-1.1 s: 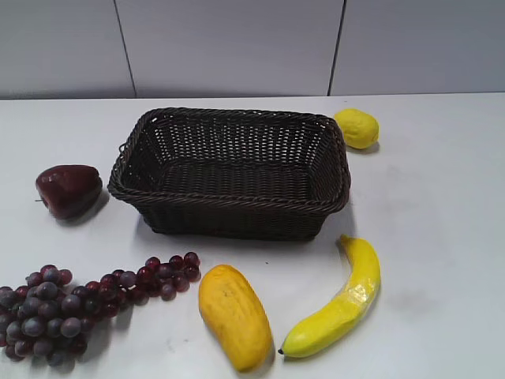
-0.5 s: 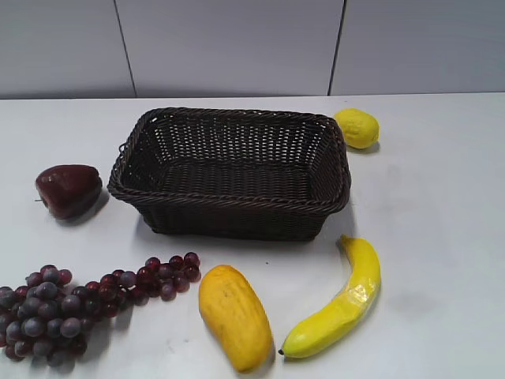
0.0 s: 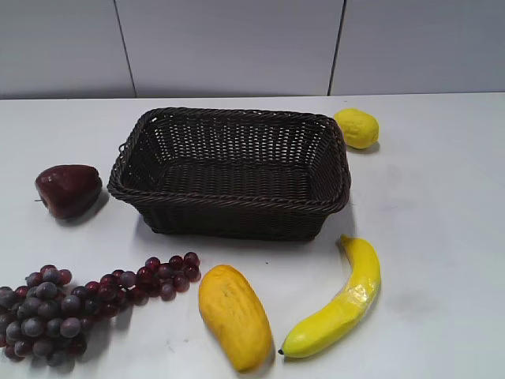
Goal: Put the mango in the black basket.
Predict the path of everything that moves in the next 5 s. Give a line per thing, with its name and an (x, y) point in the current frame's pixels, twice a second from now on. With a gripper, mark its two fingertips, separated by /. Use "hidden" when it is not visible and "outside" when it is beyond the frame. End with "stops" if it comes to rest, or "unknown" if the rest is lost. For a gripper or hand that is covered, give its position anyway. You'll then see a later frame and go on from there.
orange-yellow mango: (235, 317) (235, 317) (235, 317) (235, 318) (237, 320) (234, 321) (229, 322) (230, 319) (229, 318) (223, 285) (220, 189)
robot's right gripper: outside outside (440, 275)/(488, 260) (260, 333)/(309, 305) (209, 332)/(259, 305) (215, 347)/(266, 320) (220, 341)/(258, 322) (214, 351)/(267, 324) (210, 337)/(253, 315) (210, 323)/(252, 300) (206, 205)/(251, 182)

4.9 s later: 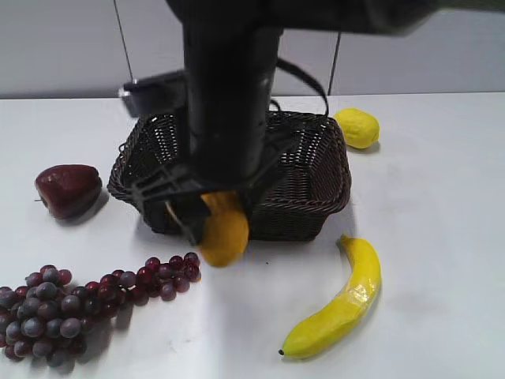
orange-yellow mango: (208, 219) (256, 101) (249, 161) (241, 165) (234, 169) (229, 171) stops
robot's right gripper: (196, 249)/(242, 227) (253, 124)/(291, 107) (253, 183)/(278, 162) (249, 177)/(281, 154) (250, 70)/(291, 55) (407, 87)/(455, 79) outside outside outside outside outside

